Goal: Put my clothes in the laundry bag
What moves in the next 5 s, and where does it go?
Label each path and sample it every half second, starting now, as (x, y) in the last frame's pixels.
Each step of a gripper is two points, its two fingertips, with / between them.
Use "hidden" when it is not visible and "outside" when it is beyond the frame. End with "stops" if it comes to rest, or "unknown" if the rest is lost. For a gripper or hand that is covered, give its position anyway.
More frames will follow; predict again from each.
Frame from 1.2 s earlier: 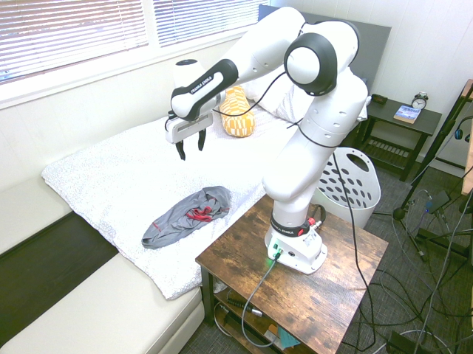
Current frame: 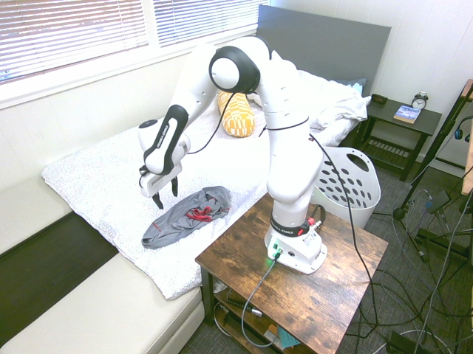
gray shirt with red trim: (188, 216) (188, 216) (188, 216) (188, 216) (189, 216) (191, 215) (192, 214) (198, 209) (214, 184) (237, 143) (261, 103)
robot gripper: (162, 209)/(176, 197) (171, 220)/(183, 207) (181, 232)/(190, 217) (186, 230)/(196, 216) (189, 225)/(197, 215) (192, 219)/(197, 214) (192, 209)/(195, 207) (192, 192)/(196, 190) (209, 155)/(212, 153) (237, 100)/(241, 99) (266, 45)/(269, 45)

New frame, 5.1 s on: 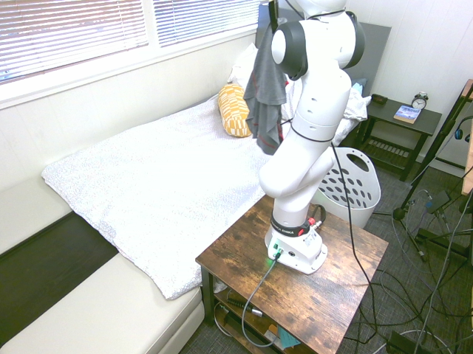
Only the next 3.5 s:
gray shirt with red trim: (267, 92) (290, 124) (314, 156) (336, 186) hidden hidden hidden hidden
robot gripper: (273, 31)/(276, 30) (294, 72)/(297, 72) (314, 114)/(317, 114) (332, 152)/(335, 153) (321, 147)/(330, 150) (272, 120)/(284, 119) (220, 109)/(235, 103) (174, 136)/(188, 126)

